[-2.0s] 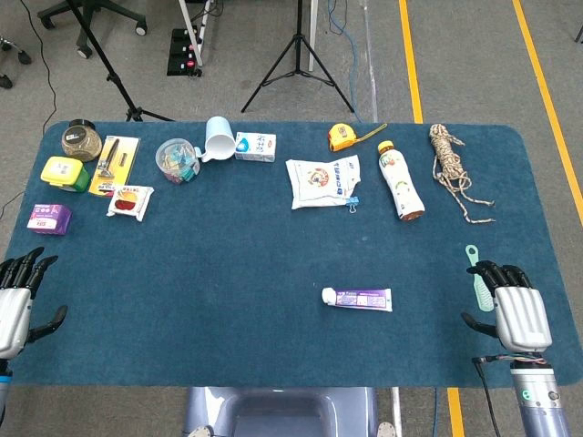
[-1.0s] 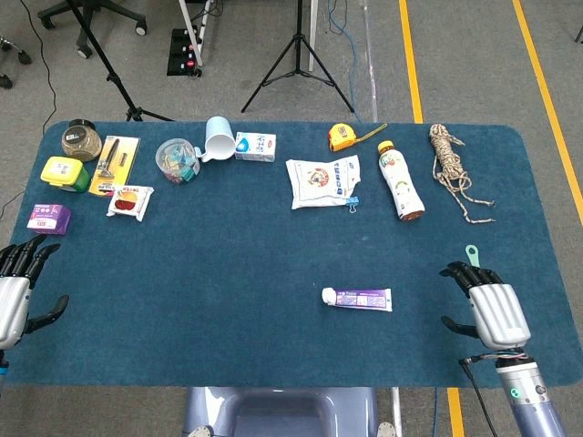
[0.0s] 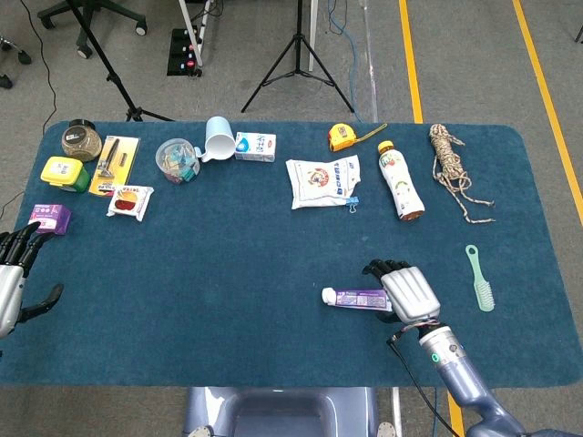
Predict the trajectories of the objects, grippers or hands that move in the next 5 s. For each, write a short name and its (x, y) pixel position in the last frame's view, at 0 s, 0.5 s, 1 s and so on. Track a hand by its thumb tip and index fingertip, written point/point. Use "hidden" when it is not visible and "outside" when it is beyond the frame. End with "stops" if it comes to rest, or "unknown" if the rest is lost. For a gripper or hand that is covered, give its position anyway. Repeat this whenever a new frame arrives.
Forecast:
left robot hand: (61, 285)/(55, 233) (56, 288)/(48, 236) (46, 290)/(38, 239) (44, 293)/(35, 240) (40, 293)/(29, 241) (39, 294)/(28, 242) (40, 294)/(30, 242) (41, 293)/(31, 241) (37, 294)/(25, 242) (41, 296)/(30, 243) (68, 295)/(64, 241)
right robot hand: (376, 313)/(363, 272) (367, 311)/(354, 272) (367, 310)/(354, 272) (371, 304)/(358, 266) (361, 304)/(350, 275) (356, 303)/(346, 278) (357, 300)/(347, 278) (362, 298)/(353, 277) (363, 297)/(354, 277) stops

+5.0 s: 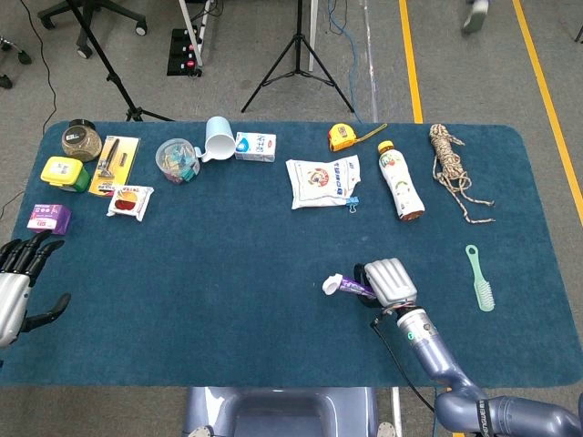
purple toothpaste tube: (357, 289) (344, 285) (340, 280) (332, 278) (319, 277) (314, 277) (317, 279) (317, 278) (315, 278) (315, 279) (309, 277)
left robot hand: (68, 295)/(64, 241) (144, 293)/(150, 238) (213, 292)/(222, 237) (260, 286)/(268, 235) (282, 281)/(288, 236) (293, 278)/(297, 235) (288, 270)/(291, 227) (283, 263)/(285, 219) (283, 256)/(285, 217) (290, 241)/(290, 210) (302, 236)/(307, 213)
right robot hand: (359, 296)/(358, 280) (347, 292)/(345, 277) (344, 288)/(342, 272) (336, 286)/(335, 270) (322, 284)/(322, 269) (316, 285)/(316, 269) (320, 286)/(321, 270) (319, 286)/(321, 270) (315, 286)/(317, 270) (314, 286)/(317, 269) (307, 284)/(311, 267)

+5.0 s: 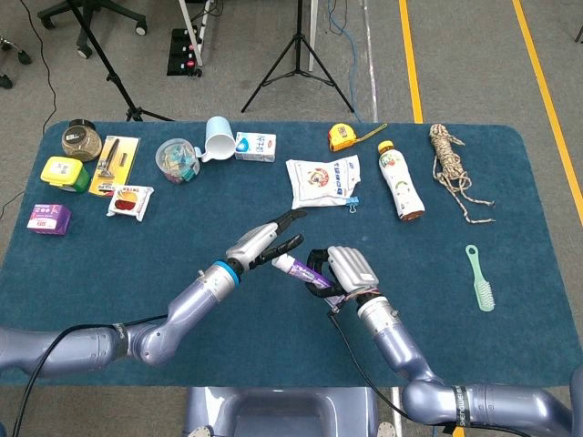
purple toothpaste tube: (309, 277) (303, 277) (301, 277) (302, 277) (305, 275) (319, 276) (334, 273) (355, 266) (348, 265) (319, 267) (317, 259)
left robot hand: (302, 236)/(307, 213) (307, 232)/(315, 215) (304, 224)/(315, 214) (304, 222)/(319, 214) (297, 222)/(314, 213) (274, 216)/(289, 197) (251, 218)/(265, 193) (222, 221)/(234, 188) (199, 221)/(209, 185) (184, 220)/(192, 181) (150, 232)/(150, 191)
right robot hand: (307, 284)/(311, 267) (299, 283)/(302, 267) (296, 283)/(300, 267) (296, 283)/(299, 265) (303, 281)/(306, 264) (319, 284)/(321, 268) (332, 282)/(326, 258) (349, 281)/(329, 238) (354, 287)/(332, 238) (352, 291)/(333, 233) (370, 275)/(359, 221)

